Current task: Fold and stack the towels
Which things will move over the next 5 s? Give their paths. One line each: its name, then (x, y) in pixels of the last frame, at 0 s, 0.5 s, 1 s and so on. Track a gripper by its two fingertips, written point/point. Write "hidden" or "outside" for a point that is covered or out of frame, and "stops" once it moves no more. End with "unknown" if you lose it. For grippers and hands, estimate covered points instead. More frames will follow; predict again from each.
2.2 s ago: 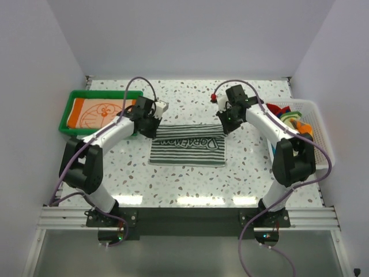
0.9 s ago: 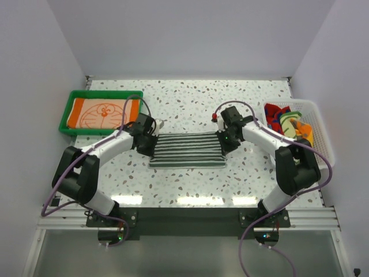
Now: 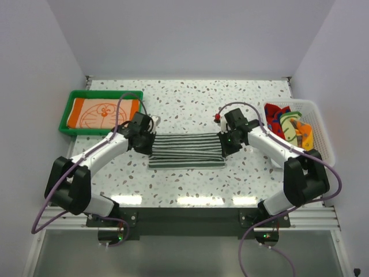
green and white striped towel: (187, 151) (187, 152) (187, 152) (187, 153) (187, 154) (187, 154) (186, 154) (184, 153) (185, 153) (191, 151) (197, 149)
robot's left gripper: (151, 153)/(151, 153) (152, 159)/(152, 159) (151, 158)/(151, 158) (151, 155)/(151, 155) (146, 162)/(156, 163) (149, 151)/(160, 151) (156, 169)/(158, 169) (149, 160)/(163, 159) (149, 159)/(161, 158) (161, 157)/(175, 153) (125, 145)/(141, 137)
robot's right gripper: (224, 155)/(224, 155) (223, 159)/(223, 159) (223, 158)/(223, 158) (223, 157)/(223, 157) (219, 164)/(225, 163) (216, 160)/(220, 159) (214, 169)/(218, 169) (215, 149)/(222, 149) (208, 139)/(215, 139) (219, 132)/(230, 132) (170, 159)/(181, 149)

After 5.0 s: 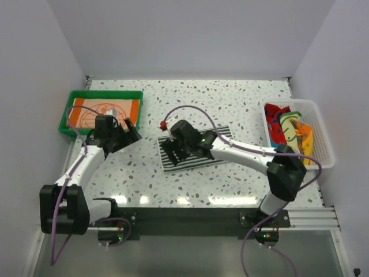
green and white striped towel: (197, 149) (197, 149) (197, 149) (196, 147) (196, 148) (196, 148) (196, 148) (195, 148) (175, 132) (148, 108) (130, 105)
robot's left gripper: (125, 145)/(141, 137) (116, 148)/(133, 141) (117, 148)/(134, 141) (142, 153)/(156, 145) (153, 158)/(164, 147) (155, 154)/(164, 143) (161, 156)/(169, 145) (166, 152)/(167, 151) (161, 131)/(161, 131) (119, 92)/(120, 92) (99, 98)/(100, 98)
robot's right gripper: (170, 159)/(181, 149) (160, 173)/(167, 164) (165, 166)/(165, 166) (166, 154)/(166, 154) (166, 159)/(166, 159) (166, 159)/(166, 159) (165, 159)/(165, 159) (166, 161)/(166, 161) (165, 161)/(179, 149) (187, 162)/(202, 150) (189, 166)/(204, 154)

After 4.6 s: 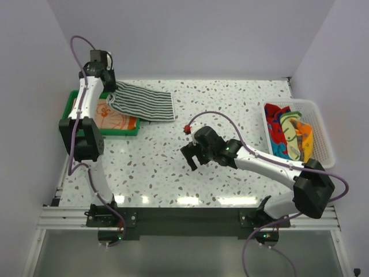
green and white striped towel: (142, 103) (125, 106) (120, 107) (113, 108) (109, 109) (107, 109) (105, 109) stops
robot's left gripper: (113, 91)/(113, 91) (95, 99)/(95, 99) (88, 99)/(89, 99) (84, 97)/(84, 97) (80, 95)/(81, 95) (78, 96)/(78, 96) (67, 94)/(79, 98) (75, 88)/(95, 89) (128, 120)/(146, 119) (130, 140)/(148, 139) (132, 139)/(149, 139)
robot's right gripper: (189, 163)/(204, 151) (188, 164)/(203, 153) (185, 162)/(200, 150) (185, 162)/(200, 150) (185, 162)/(200, 150) (185, 162)/(200, 150) (185, 162)/(200, 150) (207, 135)/(226, 128) (281, 111)/(300, 119) (283, 124)/(293, 130) (287, 124)/(287, 124)

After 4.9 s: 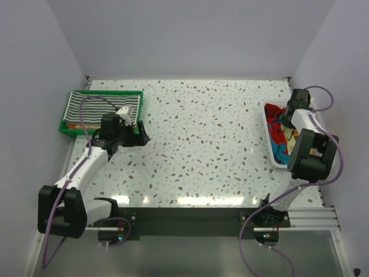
green and cream patterned towel: (292, 134) (291, 127) (237, 113) (218, 147) (214, 153) (209, 151) (196, 150) (183, 152) (187, 152) (192, 160) (193, 163)
red and blue towel: (278, 132) (278, 134) (271, 119) (248, 126) (242, 128) (243, 124) (270, 113) (343, 99) (307, 129) (297, 139) (298, 139)
robot's left gripper: (132, 139)/(149, 139) (133, 139)/(149, 139) (133, 139)/(150, 139) (136, 139)/(152, 139) (189, 143)/(205, 151) (197, 158)/(201, 161) (161, 156)/(161, 156) (160, 158)/(161, 158) (165, 160)/(166, 160) (175, 173)/(176, 173) (172, 171)/(186, 176)
robot's right gripper: (286, 125)/(286, 125) (287, 108)/(287, 108) (211, 107)/(211, 107) (186, 162)/(198, 154) (239, 126)/(257, 127) (247, 128)/(253, 129) (288, 77)/(288, 77) (354, 63)/(354, 63) (290, 111)/(301, 117) (213, 120)/(227, 119) (204, 139)/(215, 137)

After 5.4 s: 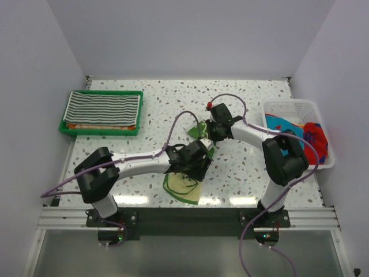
green and cream patterned towel: (192, 164) (194, 162) (202, 150) (187, 153) (177, 157) (183, 153) (183, 152) stops
robot's left gripper: (191, 170)/(204, 177) (196, 178)/(201, 182) (198, 163)/(198, 163) (168, 159)/(168, 159) (155, 151)/(155, 151) (157, 162)/(159, 162) (146, 158)/(161, 154) (169, 168)/(184, 173) (167, 169)/(180, 174) (164, 168)/(168, 170) (152, 167)/(153, 167)
robot's right gripper: (209, 140)/(211, 140) (213, 138)/(214, 138) (221, 126)/(222, 126) (208, 120)/(220, 118) (188, 148)/(194, 146) (219, 136)/(227, 135) (196, 146)/(204, 143) (194, 164)/(198, 163) (192, 163)/(196, 162) (193, 162)/(197, 161) (201, 156)/(204, 156)

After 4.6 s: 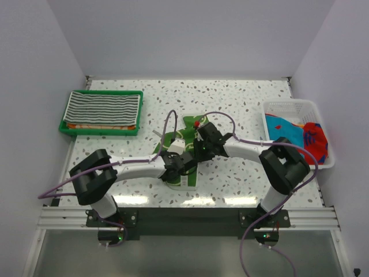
green and cream patterned towel: (182, 151) (186, 150) (188, 151) (187, 150) (187, 151) (186, 152) (186, 151) (192, 124) (190, 100) (192, 127) (192, 129)
robot's left gripper: (162, 167)/(165, 168) (156, 171)/(157, 171) (166, 170)/(167, 170) (165, 172)/(165, 172) (162, 176)/(162, 176) (158, 179)/(165, 175) (158, 177)/(158, 177) (169, 111)/(169, 111) (153, 69)/(153, 69) (156, 90)/(156, 90) (167, 81)/(167, 81)
robot's right gripper: (195, 161)/(198, 160) (205, 154)/(208, 154) (205, 168)/(216, 167) (195, 187)/(207, 185) (200, 187)/(200, 187) (202, 186)/(202, 186) (206, 185)/(206, 185) (216, 124)/(216, 124) (232, 79)/(232, 79) (234, 102)/(234, 102) (223, 89)/(223, 89)

